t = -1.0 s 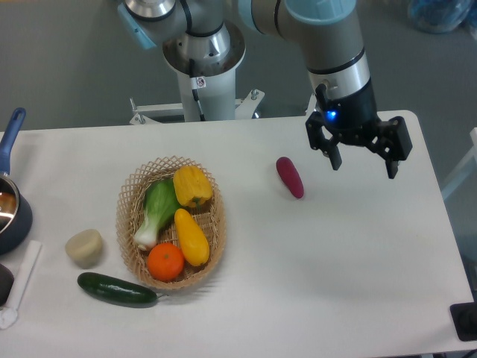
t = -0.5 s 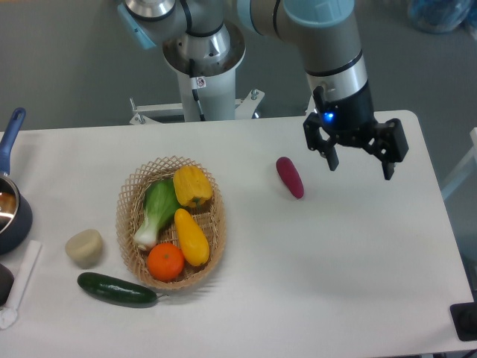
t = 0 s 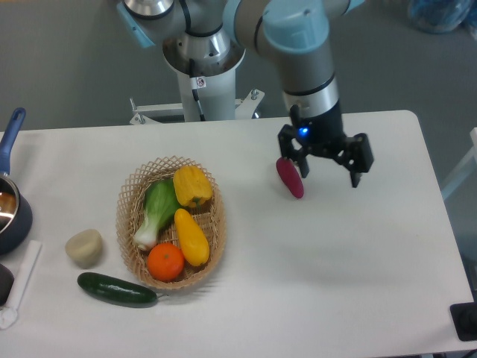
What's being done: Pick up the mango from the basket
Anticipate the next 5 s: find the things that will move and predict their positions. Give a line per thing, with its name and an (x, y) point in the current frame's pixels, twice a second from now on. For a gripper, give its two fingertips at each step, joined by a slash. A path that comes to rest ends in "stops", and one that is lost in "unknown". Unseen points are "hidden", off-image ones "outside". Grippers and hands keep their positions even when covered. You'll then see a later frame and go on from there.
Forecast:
yellow mango: (192, 237) (192, 237) (192, 237) (192, 237) (192, 237) (192, 237) (192, 237) (192, 237) (192, 239) (195, 239) (224, 249)
gripper: (359, 180)/(311, 172) (314, 202)/(267, 198) (289, 214)/(242, 219) (260, 230)/(216, 233) (234, 234)/(191, 240) (225, 232)/(184, 236) (222, 230)/(182, 233) (220, 231)/(185, 234) (210, 235)/(193, 236) (212, 232)/(194, 232) (237, 251)/(215, 252)

